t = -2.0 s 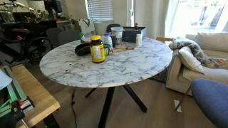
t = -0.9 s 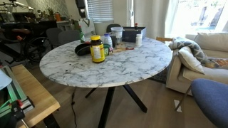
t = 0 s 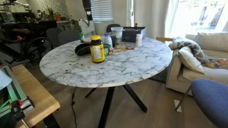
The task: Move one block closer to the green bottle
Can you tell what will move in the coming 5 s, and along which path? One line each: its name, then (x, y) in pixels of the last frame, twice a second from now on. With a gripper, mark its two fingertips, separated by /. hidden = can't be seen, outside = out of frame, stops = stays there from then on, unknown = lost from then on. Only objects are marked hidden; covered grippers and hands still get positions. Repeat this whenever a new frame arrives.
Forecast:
gripper: (90, 21)/(90, 20) (112, 29)/(110, 28) (116, 28)/(113, 26) (114, 30)/(114, 27) (123, 32)/(123, 29) (121, 34)/(121, 31) (117, 43)/(117, 39) (120, 46)/(121, 43) (121, 46)/(121, 43) (119, 45)/(120, 42) (119, 45)/(119, 42)

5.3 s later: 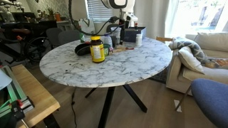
light wooden block: (118, 50) (118, 50) (118, 50) (119, 50) (123, 37) (118, 16) (115, 13) hidden hidden (83, 3) (73, 23)
gripper: (121, 45)/(121, 41) (122, 48)/(122, 44) (122, 50)/(122, 48) (124, 50)/(124, 49) (128, 39)/(128, 39) (122, 18)/(121, 17) (120, 16)/(119, 15) outside outside (87, 3)/(85, 3) (77, 24)/(75, 24)

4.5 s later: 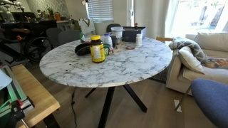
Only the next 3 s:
light wooden block: (84, 2) (73, 22) (78, 29) (83, 35) (87, 39) hidden hidden
gripper: (87, 2)/(86, 2) (77, 22)/(76, 22) (77, 29)/(76, 29) (83, 33)/(83, 33) (90, 40)/(90, 39) (90, 40)/(90, 40) (92, 43)/(92, 42)

